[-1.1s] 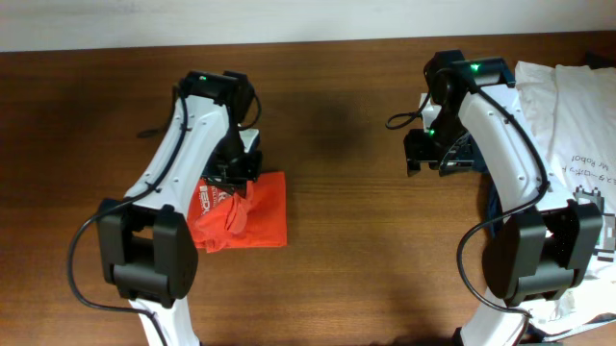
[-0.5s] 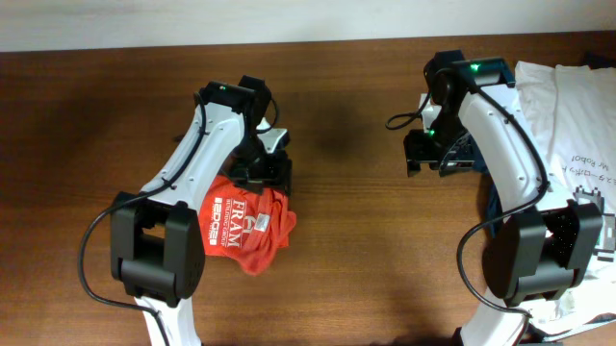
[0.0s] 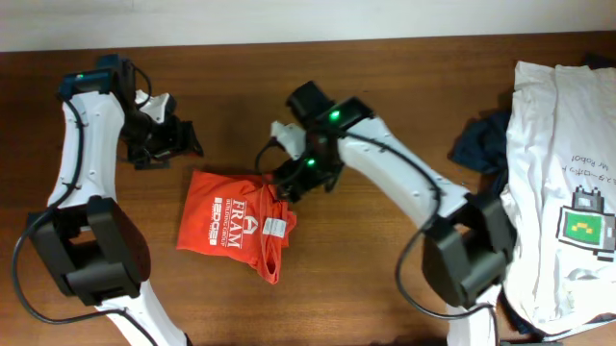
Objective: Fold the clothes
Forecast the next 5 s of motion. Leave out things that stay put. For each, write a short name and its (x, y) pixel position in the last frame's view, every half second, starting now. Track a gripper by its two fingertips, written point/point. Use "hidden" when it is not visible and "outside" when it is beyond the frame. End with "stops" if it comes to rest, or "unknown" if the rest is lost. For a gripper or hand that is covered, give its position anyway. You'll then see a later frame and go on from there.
red printed t-shirt: (237, 221) (244, 211) (252, 202) (216, 195) (158, 183) (100, 171) (77, 167) stops
robot's left gripper: (172, 164)/(204, 152) (168, 163)/(201, 151) (186, 179)/(207, 172) (152, 222)/(173, 204) (221, 187)/(229, 185) (66, 144)/(67, 144) (67, 128)/(115, 116) (202, 202)/(248, 203) (165, 219)/(222, 228) stops
robot's right gripper: (276, 199)/(303, 181) (277, 155)/(278, 154) (343, 175)/(370, 169) (388, 166)/(416, 164) (397, 166)/(425, 165) (397, 167)/(425, 165) (379, 160)/(424, 158) (408, 199)/(451, 203) (444, 213)/(497, 211) (434, 213)/(487, 204) (428, 213)/(478, 205)

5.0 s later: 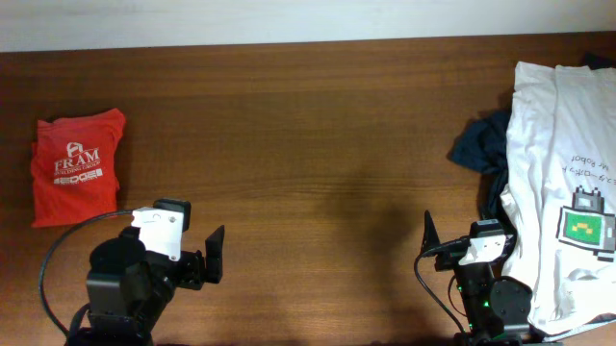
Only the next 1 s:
robot's left gripper: (165, 221)/(221, 229) (155, 240)/(211, 242) (156, 220)/(209, 219)

